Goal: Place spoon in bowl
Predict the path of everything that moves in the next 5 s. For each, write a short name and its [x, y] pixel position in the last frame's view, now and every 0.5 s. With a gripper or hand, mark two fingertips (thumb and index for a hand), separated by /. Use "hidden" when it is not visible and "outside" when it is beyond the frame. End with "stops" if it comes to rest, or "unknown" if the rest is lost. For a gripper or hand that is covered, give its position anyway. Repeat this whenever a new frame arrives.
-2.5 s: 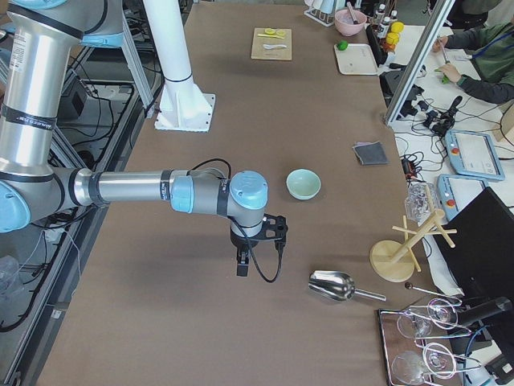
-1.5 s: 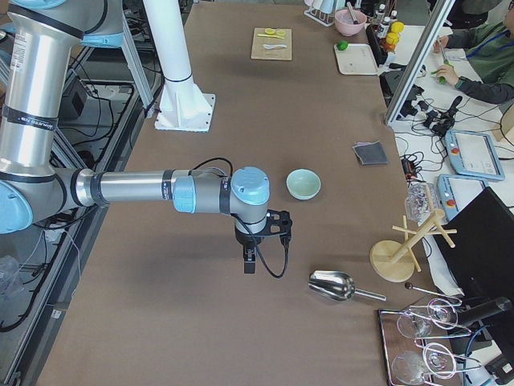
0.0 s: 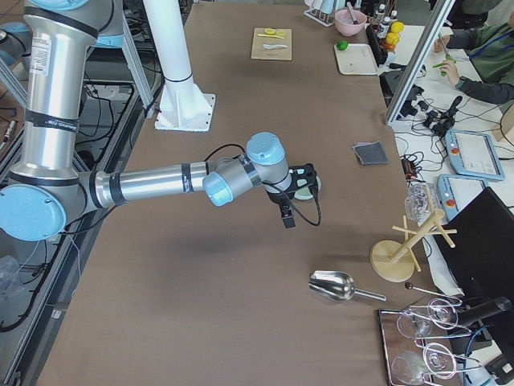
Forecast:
pale green bowl: [304, 184] [304, 184] [304, 184] [304, 184] [303, 180] [300, 158] [298, 136] [287, 120] [277, 112] stops
robot's left gripper: outside/[294, 2] [298, 0]/[292, 5] [297, 1]/[291, 5] [297, 1]/[291, 5] [297, 1]/[291, 5] [297, 1]/[291, 5] [297, 1]/[291, 5] [297, 1]/[290, 5] [297, 1]/[290, 6] [294, 4]/[289, 8] [282, 21]/[279, 25]
robot's right gripper: [287, 201]/[292, 225] [297, 184]/[298, 205] [305, 179]/[302, 197] [304, 186]/[300, 200] [302, 190]/[300, 198] [302, 179]/[302, 180] [295, 148]/[295, 149] [275, 125]/[275, 125] [273, 119]/[271, 121] [283, 110]/[277, 122] [293, 127]/[290, 142]

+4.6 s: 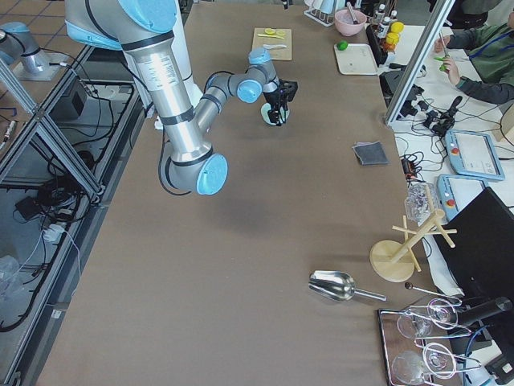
white spoon: [274, 47] [274, 47] [274, 47] [274, 47] [274, 47] [274, 47] [276, 48] [280, 52] [279, 66] [275, 87] [275, 100]
hand on the left: [442, 43]/[436, 49] [442, 43]/[436, 49] [442, 43]/[436, 49] [442, 43]/[436, 49] [442, 41]/[436, 48] [443, 40]/[437, 46] [443, 39]/[437, 45] [443, 37]/[437, 44] [444, 35]/[437, 42] [445, 32]/[438, 39] [445, 31]/[438, 38]
robot's left gripper: [291, 8]/[286, 12] [279, 23]/[277, 28] [278, 33]/[278, 38] [282, 43]/[282, 48] [283, 46]/[282, 50] [282, 48]/[281, 52] [281, 50]/[281, 51] [287, 54]/[287, 55] [288, 78]/[288, 79] [281, 100]/[282, 101] [284, 105]/[284, 105]
robot's right gripper: [286, 111]/[279, 126] [296, 134]/[294, 150] [294, 162]/[298, 183] [289, 173]/[294, 196] [289, 174]/[293, 197] [289, 175]/[293, 197] [289, 175]/[293, 198] [286, 178]/[290, 201] [272, 200]/[275, 224] [267, 213]/[268, 238] [266, 214]/[268, 239]

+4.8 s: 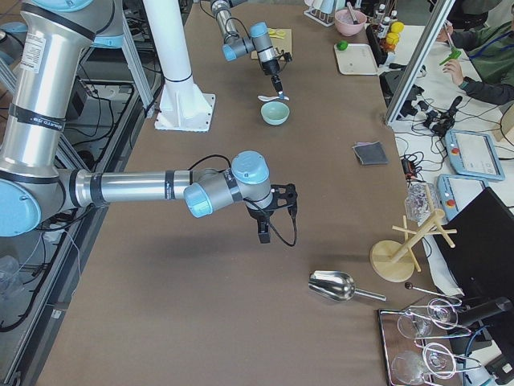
white spoon: [272, 98] [277, 103] [279, 106] [280, 109] stops
robot's left gripper: [281, 102]/[282, 102] [286, 107]/[287, 107] [287, 102]/[290, 104] [284, 73]/[284, 78] [291, 29]/[288, 36] [290, 2]/[286, 8] outside/[280, 4] [274, 0]/[271, 6] stops
robot's right gripper: [266, 213]/[268, 238] [266, 214]/[267, 239] [266, 215]/[267, 240] [261, 220]/[261, 246] [255, 230]/[253, 257] [246, 243]/[243, 271] [240, 238]/[237, 266] [237, 231]/[233, 259] stops

